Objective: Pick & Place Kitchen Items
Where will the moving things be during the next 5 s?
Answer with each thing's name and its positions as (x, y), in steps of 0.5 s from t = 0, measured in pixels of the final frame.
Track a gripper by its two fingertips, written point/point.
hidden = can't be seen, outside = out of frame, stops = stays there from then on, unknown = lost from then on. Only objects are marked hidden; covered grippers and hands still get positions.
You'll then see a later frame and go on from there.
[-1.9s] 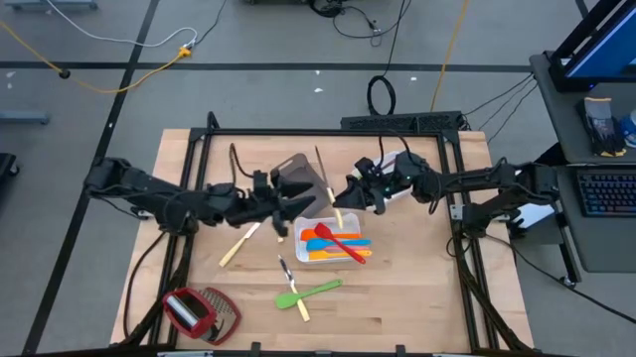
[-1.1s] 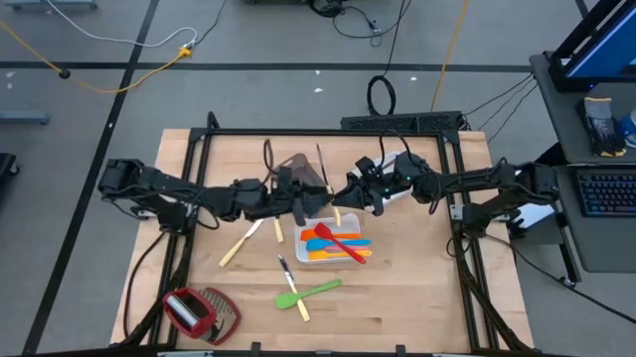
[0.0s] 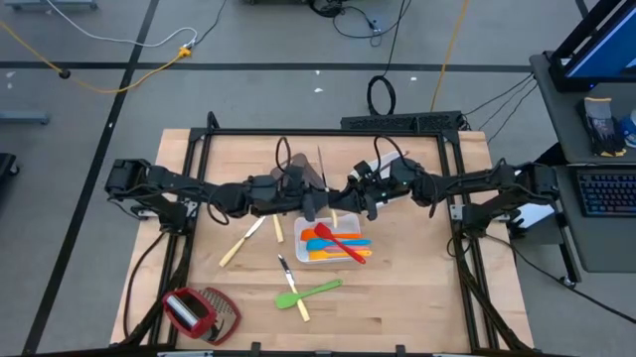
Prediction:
knife with cream handle: (327, 190) (310, 182) (303, 184) (303, 188) (302, 190) (306, 189) (306, 187) (310, 188) stops
robot's left gripper: (340, 192)/(340, 193) (325, 184)/(326, 185) (310, 182)/(312, 182) (305, 200)/(307, 199) (312, 195)/(313, 193) (314, 198)/(316, 196) (312, 190)/(314, 188) (312, 194)/(319, 186) (306, 192)/(313, 185) (254, 223)/(264, 225) (235, 231)/(244, 237)
robot's right gripper: (328, 204)/(327, 201) (335, 222)/(333, 219) (337, 219)/(334, 214) (348, 214)/(345, 209) (356, 203)/(353, 197) (357, 192)/(355, 185) (357, 191)/(355, 184) (357, 191)/(354, 184) (356, 190)/(353, 184) (356, 190)/(353, 184) (354, 185)/(352, 179)

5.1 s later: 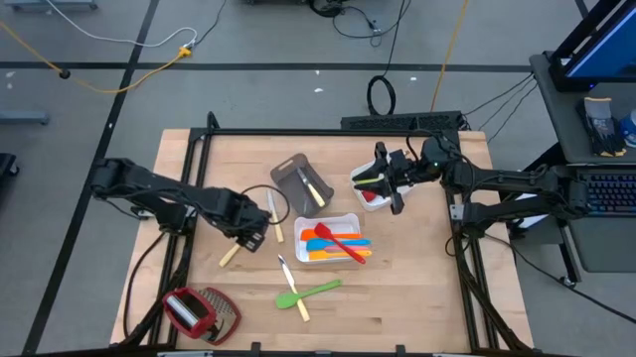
knife with cream handle: (241, 242) (241, 242) (240, 241) (236, 240) (233, 239) (239, 232) (262, 218) (286, 209) (298, 202) (297, 198) (298, 196)
robot's left gripper: (233, 232)/(242, 238) (222, 242)/(230, 249) (222, 251)/(230, 257) (222, 254)/(225, 257) (216, 256)/(219, 258) (220, 253)/(222, 254) (263, 235)/(265, 234) (293, 224)/(295, 222) (312, 210)/(313, 207) (307, 205)/(308, 202) (311, 203)/(312, 200)
robot's right gripper: (354, 185)/(352, 179) (354, 186)/(352, 180) (352, 179)/(351, 173) (352, 179)/(351, 173) (351, 175)/(351, 169) stops

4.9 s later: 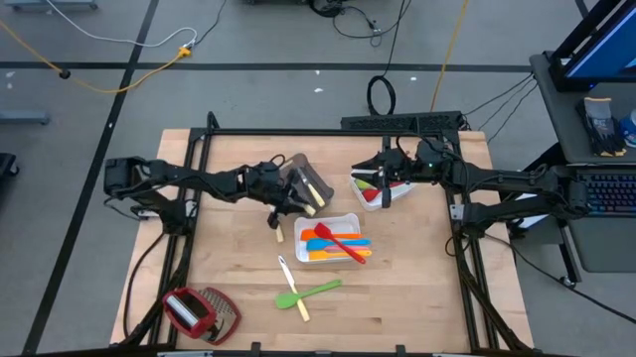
robot's left gripper: (308, 208)/(309, 205) (310, 200)/(313, 193) (318, 197)/(322, 182) (306, 217)/(311, 205) (273, 238)/(284, 230) (268, 227)/(280, 221) (272, 232)/(284, 228) (264, 237)/(277, 236) (264, 236)/(270, 236) (265, 237)/(270, 236) (260, 234)/(265, 233)

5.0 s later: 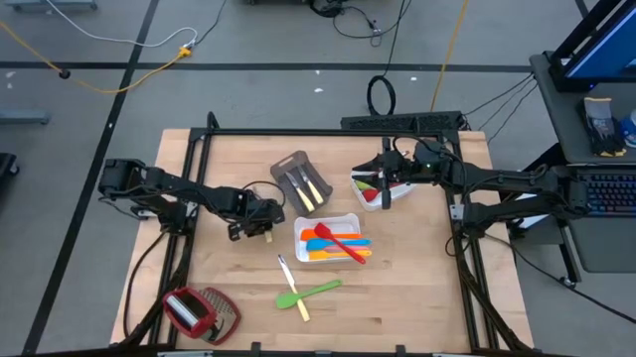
knife with cream handle: (264, 215) (253, 210) (249, 211) (249, 213) (250, 214) (250, 215) (253, 210) (258, 197) (266, 188) (281, 193) (297, 199)
robot's left gripper: (260, 234)/(265, 233) (255, 228)/(259, 226) (249, 228)/(254, 227) (249, 231)/(253, 229) (246, 231)/(256, 229) (248, 234)/(260, 231) (248, 234)/(251, 233) (247, 223)/(250, 222) (274, 201)/(276, 199) (307, 205)/(308, 203) (308, 214)/(309, 211)

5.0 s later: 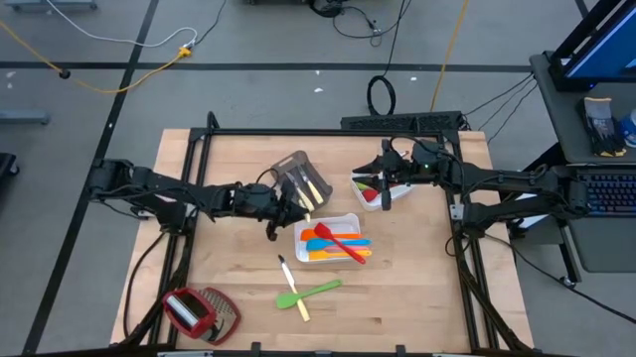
robot's left gripper: (308, 214)/(309, 211) (305, 199)/(306, 197) (303, 196)/(305, 189) (306, 202)/(311, 189) (314, 228)/(318, 214) (304, 263)/(308, 250) (289, 260)/(297, 257) (278, 244)/(282, 248) (267, 241)/(265, 252) (265, 236)/(264, 248) (265, 235)/(264, 248)
robot's right gripper: (352, 177)/(352, 171) (352, 179)/(353, 173) (352, 179)/(353, 173) (352, 179)/(353, 173) (352, 180)/(353, 174) (353, 180)/(353, 174) (352, 184)/(352, 178) (351, 210)/(349, 203) (347, 233)/(347, 226) (328, 283)/(326, 275) (331, 305)/(328, 298)

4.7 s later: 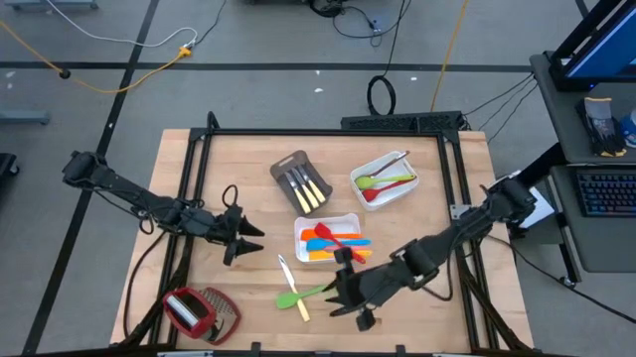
robot's right gripper: (325, 299)/(323, 291) (333, 311)/(330, 304) (348, 315)/(346, 308) (351, 326)/(349, 319) (334, 309)/(332, 302) (329, 300)/(326, 294) (334, 298)/(330, 293) (329, 302)/(325, 298) (326, 298)/(322, 294) (321, 303)/(316, 299) (317, 299)/(313, 295)

